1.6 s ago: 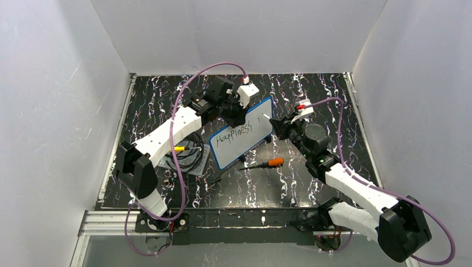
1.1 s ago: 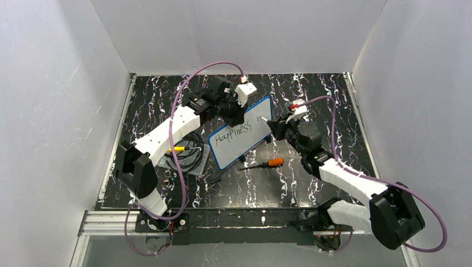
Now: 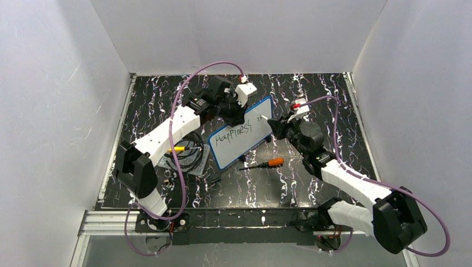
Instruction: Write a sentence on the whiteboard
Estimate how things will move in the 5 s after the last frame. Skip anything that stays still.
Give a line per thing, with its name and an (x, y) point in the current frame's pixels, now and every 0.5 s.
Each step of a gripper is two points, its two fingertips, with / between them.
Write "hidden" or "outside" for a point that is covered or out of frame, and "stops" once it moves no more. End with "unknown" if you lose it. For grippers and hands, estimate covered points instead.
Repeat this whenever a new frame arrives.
white marker pen: (268, 120) (270, 122) (272, 124) (272, 123) (271, 122) (269, 120) (268, 121) (268, 123) (271, 123) (273, 125) (270, 131)
robot's left gripper: (242, 121)/(243, 121) (242, 121)/(243, 121) (242, 121)/(243, 121) (242, 121)/(243, 121) (242, 121)/(243, 121) (242, 121)/(243, 121) (242, 121)/(243, 121) (242, 121)/(243, 121) (241, 120)/(243, 122) (234, 116)/(246, 126) (206, 104)/(224, 111)
robot's right gripper: (269, 119)/(271, 119) (270, 118)/(272, 117) (271, 121)/(273, 120) (274, 119)/(276, 118) (271, 118)/(273, 117) (269, 119)/(271, 119) (269, 120)/(271, 120) (269, 123)/(271, 123) (270, 123)/(272, 123) (276, 123)/(278, 122) (271, 131)/(273, 130)

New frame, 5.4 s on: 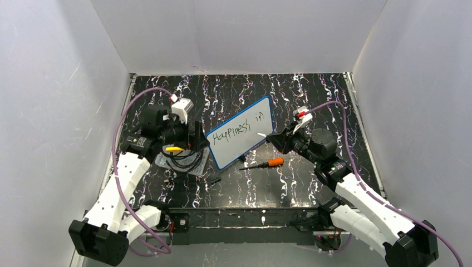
white marker pen: (266, 136) (242, 152) (234, 153) (229, 154) (229, 154) (229, 156) stops
robot's left gripper: (193, 138)/(210, 142) (202, 143)/(213, 147) (205, 145)/(213, 148) (209, 145)/(213, 147) (212, 146)/(213, 147) stops
robot's right gripper: (267, 136)/(269, 135) (242, 152)/(244, 151) (232, 156)/(234, 155) (229, 153)/(231, 151) (229, 153)/(231, 151) (230, 156)/(231, 155) (231, 155)/(233, 154) stops

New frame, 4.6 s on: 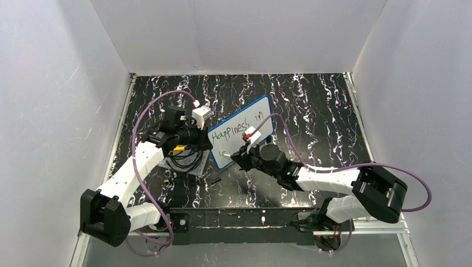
white marker pen: (232, 156) (232, 155) (233, 154) (234, 153) (237, 149) (237, 150) (237, 152) (239, 151) stops
robot's right gripper: (232, 155)/(233, 154) (234, 154)/(236, 153) (234, 152)/(235, 151) (234, 152)/(236, 151) (237, 149)/(239, 148) (237, 149)/(239, 148) (237, 151)/(238, 150) (239, 150)/(241, 148) stops

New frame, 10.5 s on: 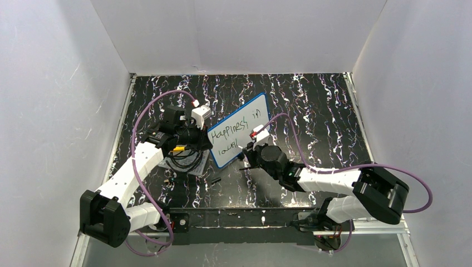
white marker pen: (244, 150) (245, 145) (245, 146) (247, 145) stops
robot's right gripper: (244, 148)/(246, 147) (245, 144)/(247, 143) (245, 145)/(247, 144) (245, 147)/(247, 146) (249, 141)/(251, 140) (248, 143)/(250, 142) (249, 142)/(251, 141) (250, 137)/(252, 136) (248, 140)/(250, 139) (248, 144)/(250, 143) (250, 144)/(252, 143)

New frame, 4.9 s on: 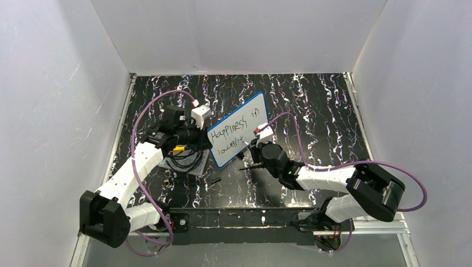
robot's right gripper: (249, 145)/(251, 144) (251, 140)/(253, 139) (251, 142)/(253, 141) (252, 141)/(254, 140) (251, 140)/(254, 139) (250, 141)/(252, 140) (250, 143)/(252, 142) (253, 141)/(255, 141) stops

